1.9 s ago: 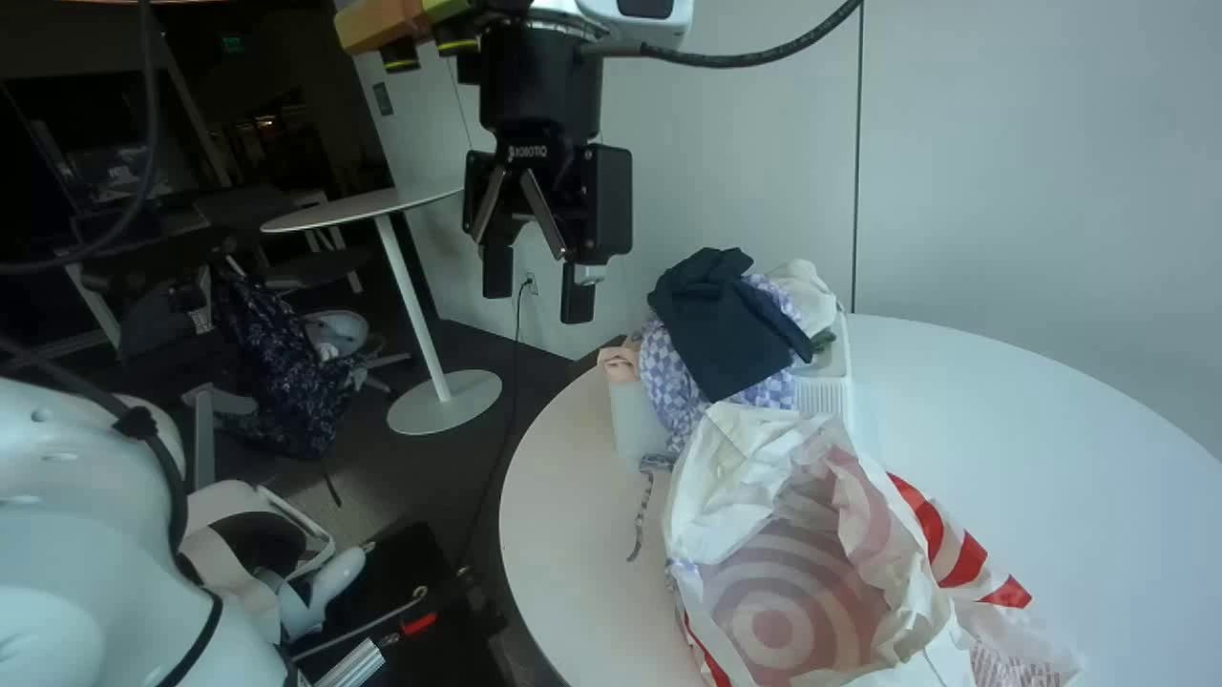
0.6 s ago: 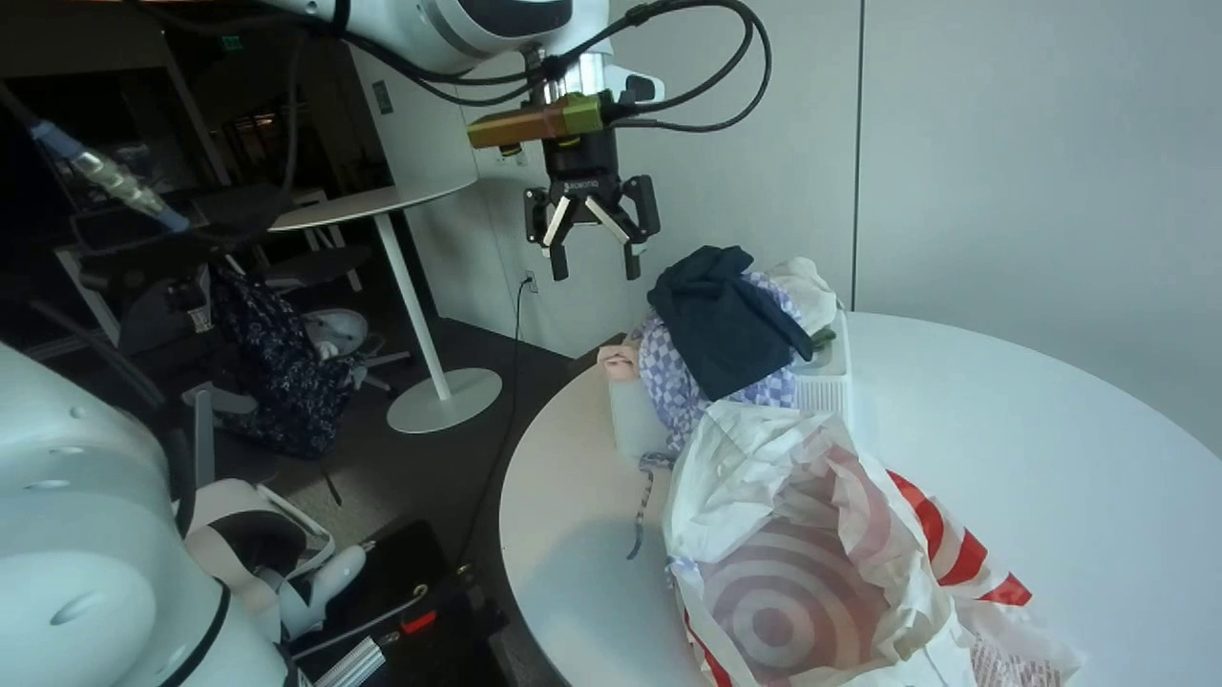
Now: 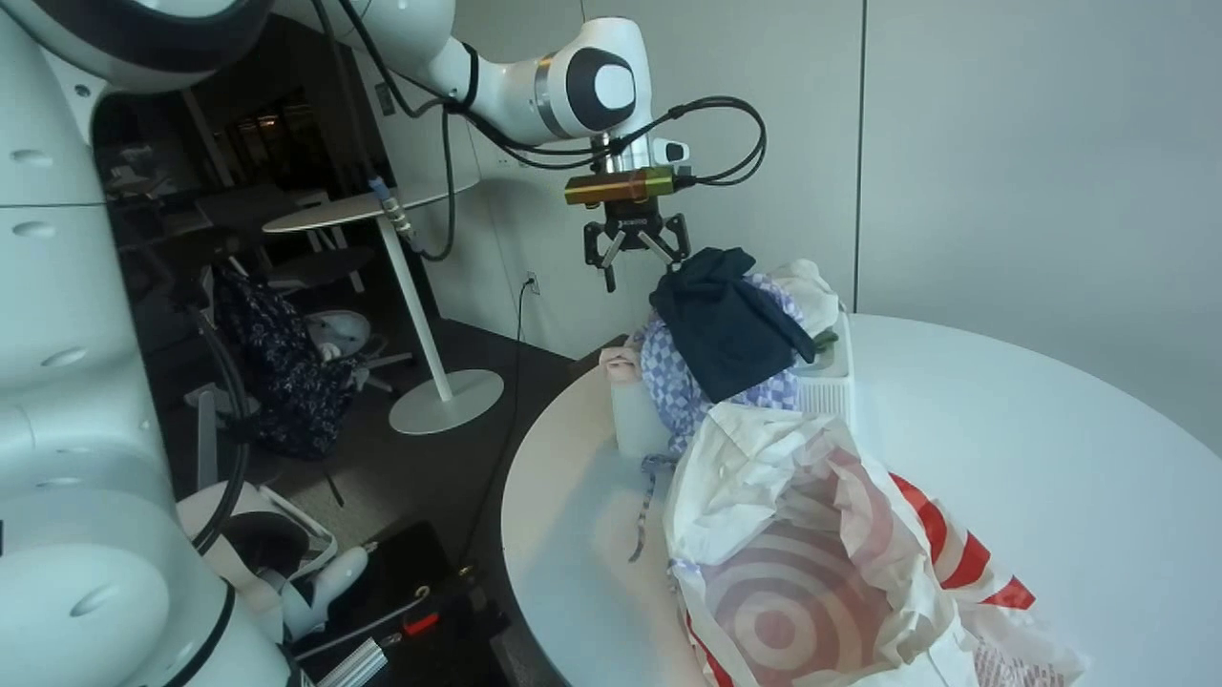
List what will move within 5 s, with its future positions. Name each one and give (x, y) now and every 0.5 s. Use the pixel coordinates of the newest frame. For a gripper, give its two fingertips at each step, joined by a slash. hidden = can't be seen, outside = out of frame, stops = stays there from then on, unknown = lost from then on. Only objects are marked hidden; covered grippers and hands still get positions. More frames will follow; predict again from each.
dark navy garment: (727, 322) (729, 322) (730, 325) (732, 327) (733, 316) (733, 292) (724, 266) (711, 262) (700, 305) (691, 340) (691, 340)
purple checkered garment: (710, 368) (710, 368) (711, 369) (712, 370) (714, 365) (718, 356) (720, 344) (718, 338) (713, 352) (708, 363) (708, 363)
gripper: (673, 288)/(617, 292) (714, 272)/(661, 281) (727, 280)/(675, 293) (723, 302)/(693, 309) (718, 302)/(709, 304) (722, 250)/(714, 251) (735, 176)/(727, 177) (685, 227)/(677, 228) (670, 270)/(648, 271) (685, 256)/(635, 267) (672, 290)/(620, 304)

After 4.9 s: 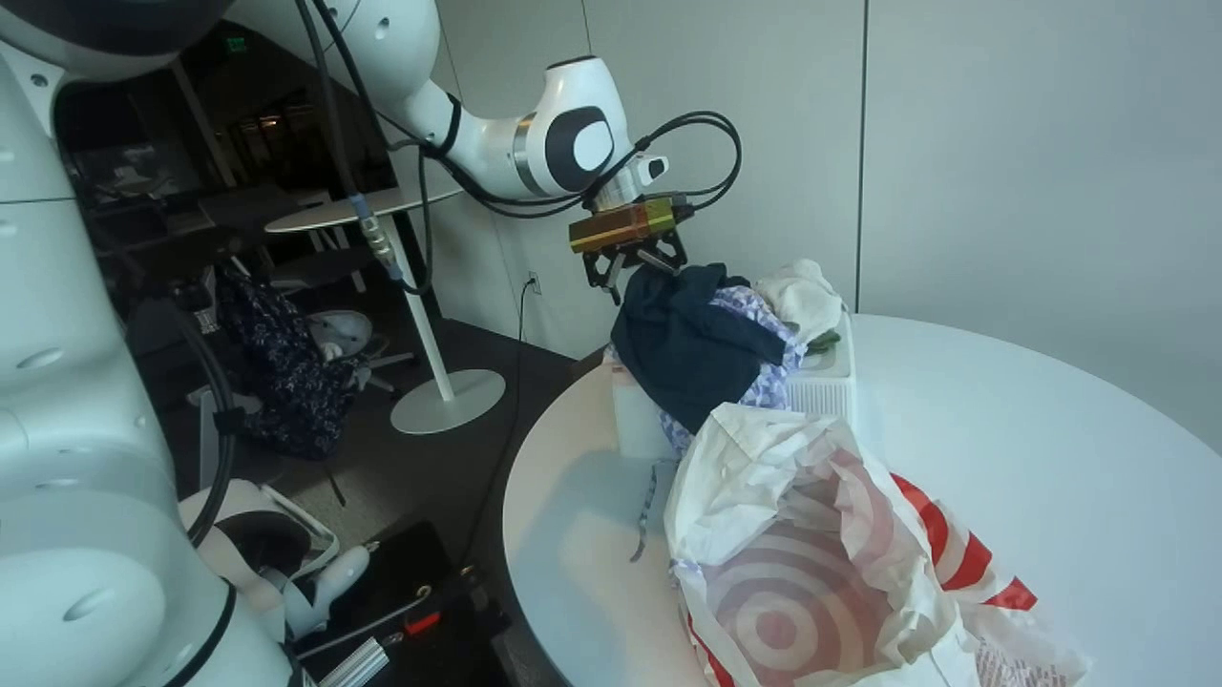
dark navy garment: (691, 340) (690, 340) (690, 341) (702, 318) (724, 277) (775, 200) (845, 143) (881, 189) (895, 288) (908, 387) (906, 456)
gripper: (672, 290)/(620, 303) (670, 283)/(621, 296) (657, 285)/(638, 290) (655, 277)/(652, 277) (712, 184)/(708, 185) (777, 78)/(773, 79) outside outside (980, 103)/(974, 105) (952, 240)/(947, 240) (957, 291)/(952, 291)

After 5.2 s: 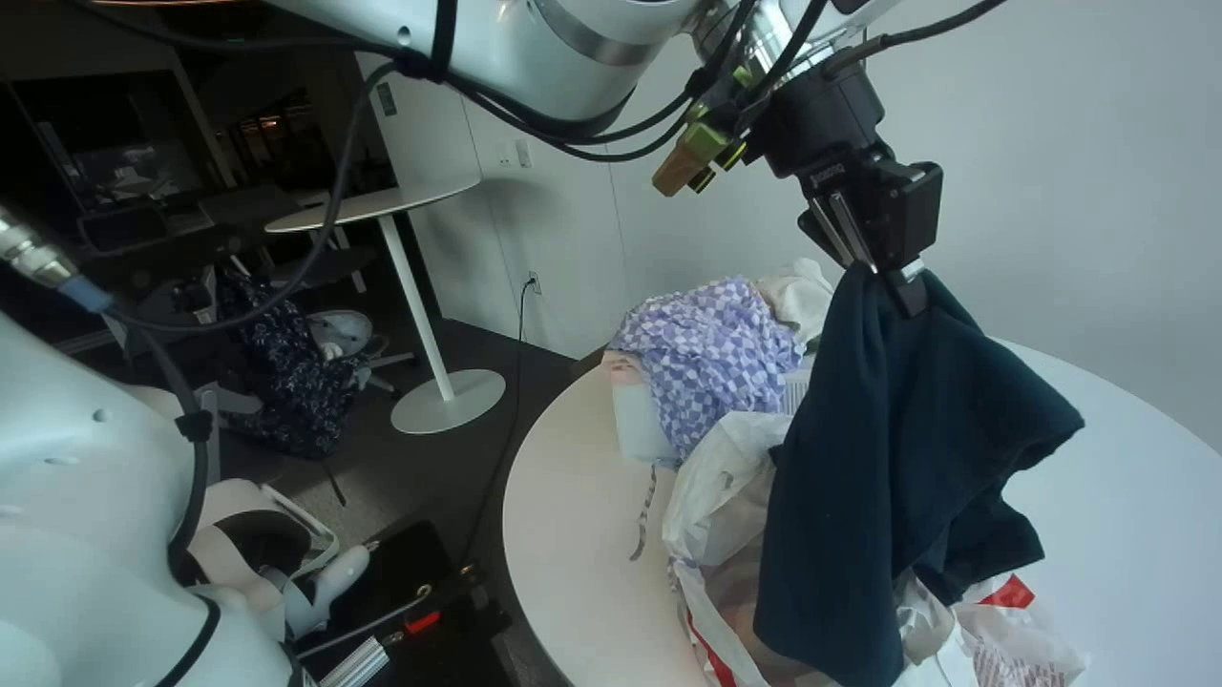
dark navy garment: (901, 477) (853, 510) (806, 544) (770, 573) (782, 582) (802, 565) (778, 544) (754, 523) (738, 508) stops
white and red plastic shopping bag: (836, 572) (839, 577) (842, 581) (844, 584) (847, 585) (865, 581) (841, 559) (816, 538) (798, 522) stops
gripper: (924, 312)/(919, 312) (783, 371)/(778, 371) (737, 476)/(732, 475) (745, 529)/(741, 527) (775, 582)/(771, 580) (819, 560)/(798, 552) (881, 435)/(818, 429) (824, 369)/(753, 376) (848, 394)/(773, 417) (894, 347)/(810, 394) (851, 243)/(779, 287)

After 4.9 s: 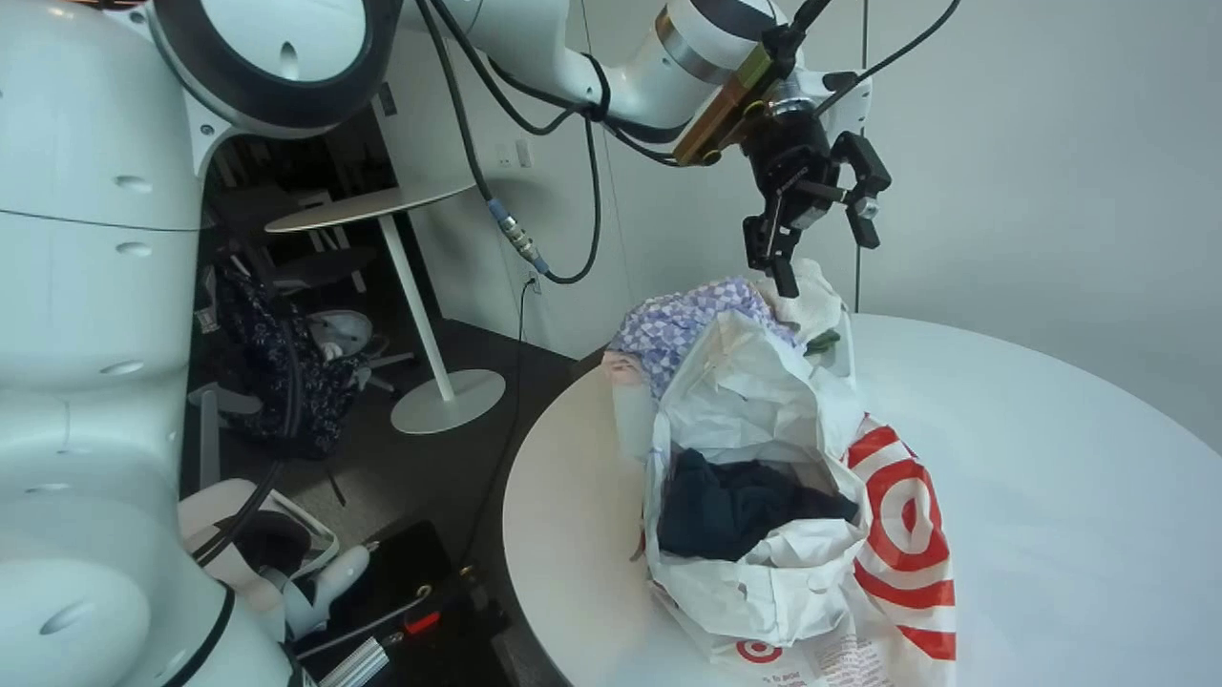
purple checkered garment: (699, 343) (699, 343) (699, 344) (699, 346) (698, 350) (695, 357) (694, 358) (696, 356) (743, 311) (768, 238) (741, 203)
pale pink cloth: (638, 359) (638, 359) (638, 359) (638, 359) (646, 354) (703, 322) (709, 319) (712, 317) (692, 314) (709, 226) (686, 186)
gripper: (872, 246)/(797, 296) (745, 249)/(690, 263) (712, 292)/(665, 287) (732, 304)/(681, 299) (716, 323)/(663, 315) (704, 364)/(652, 353) (691, 374)/(667, 368) (687, 358)/(683, 358) (738, 263)/(734, 263) (754, 161)/(750, 161) (731, 65)/(727, 66)

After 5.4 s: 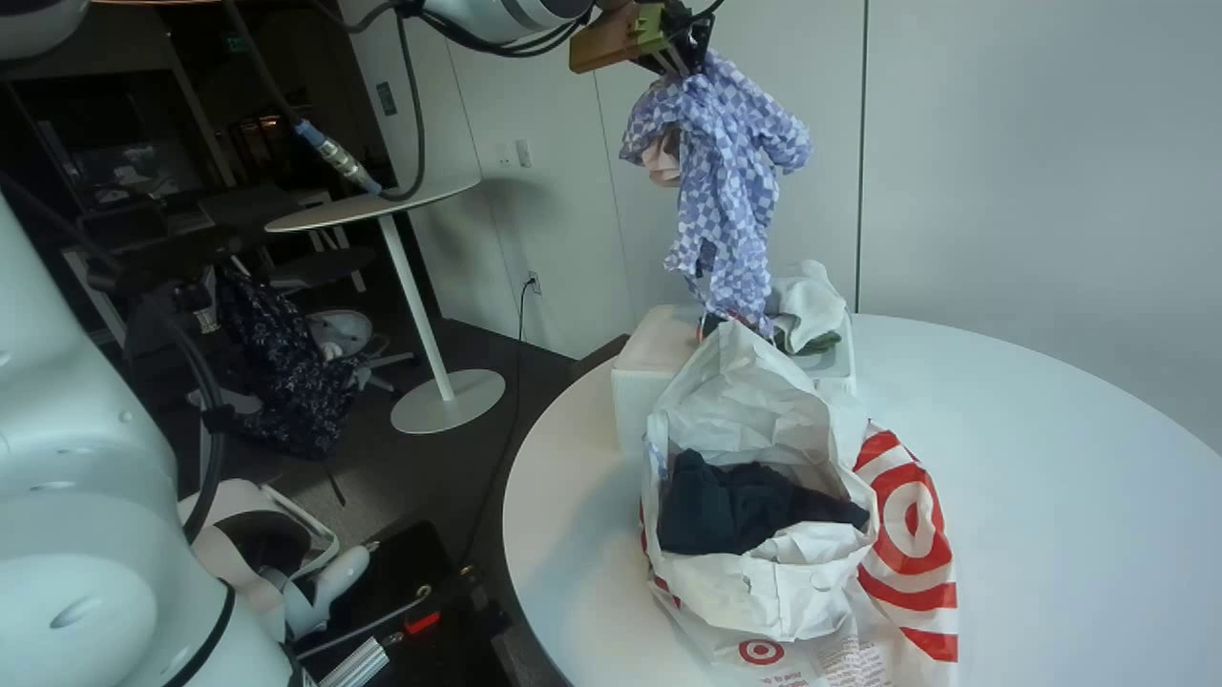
purple checkered garment: (720, 176) (711, 266) (702, 302) (691, 312) (684, 319) (684, 319) (684, 319) (684, 319) (687, 316) (696, 310) (727, 277)
pale pink cloth: (668, 155) (668, 278) hidden hidden hidden hidden hidden hidden hidden hidden hidden
gripper: (702, 84)/(698, 85) (689, 223)/(686, 223) (683, 284)/(671, 285) (701, 267)/(659, 271) (699, 292)/(648, 295) (692, 299)/(641, 301) (704, 279)/(655, 291) (720, 287)/(673, 302) (715, 294)/(690, 302) (726, 271)/(724, 272) (756, 209)/(754, 210)

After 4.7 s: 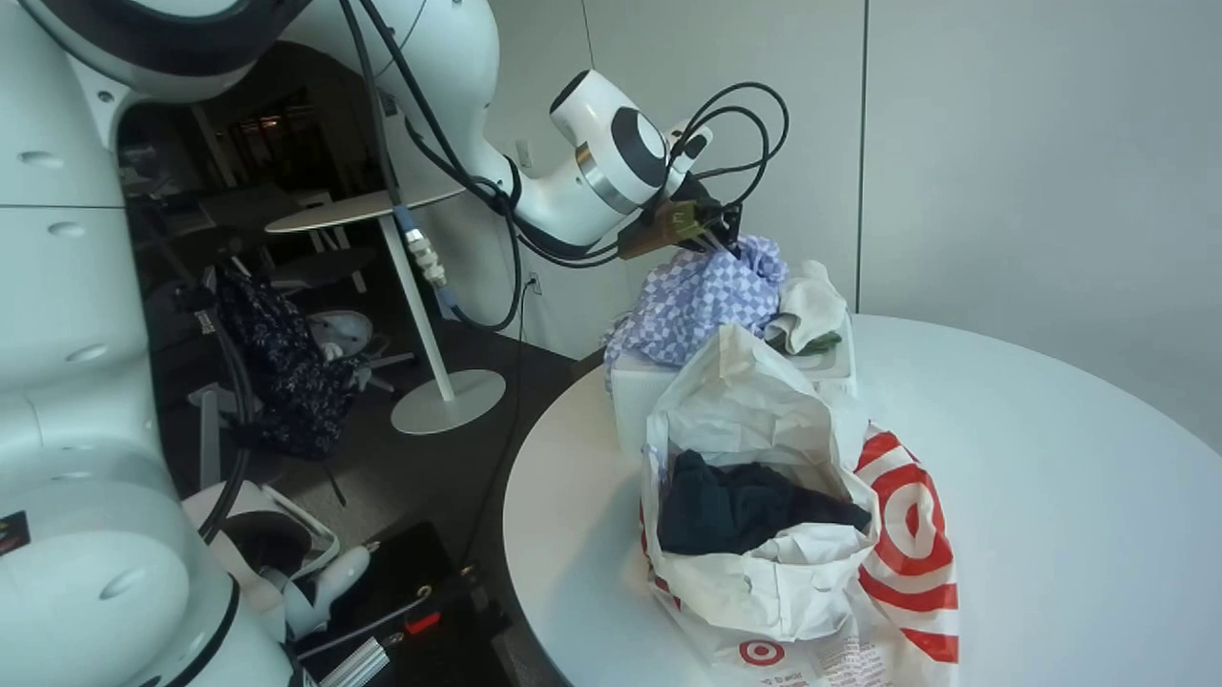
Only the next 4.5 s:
purple checkered garment: (703, 305) (740, 262) (788, 216) (841, 167) (894, 118) (935, 118) (869, 163) (833, 192) (842, 225) (866, 259)
gripper: (735, 255)/(734, 256) (768, 179)/(766, 179) (805, 80)/(803, 81) outside outside outside outside outside outside outside

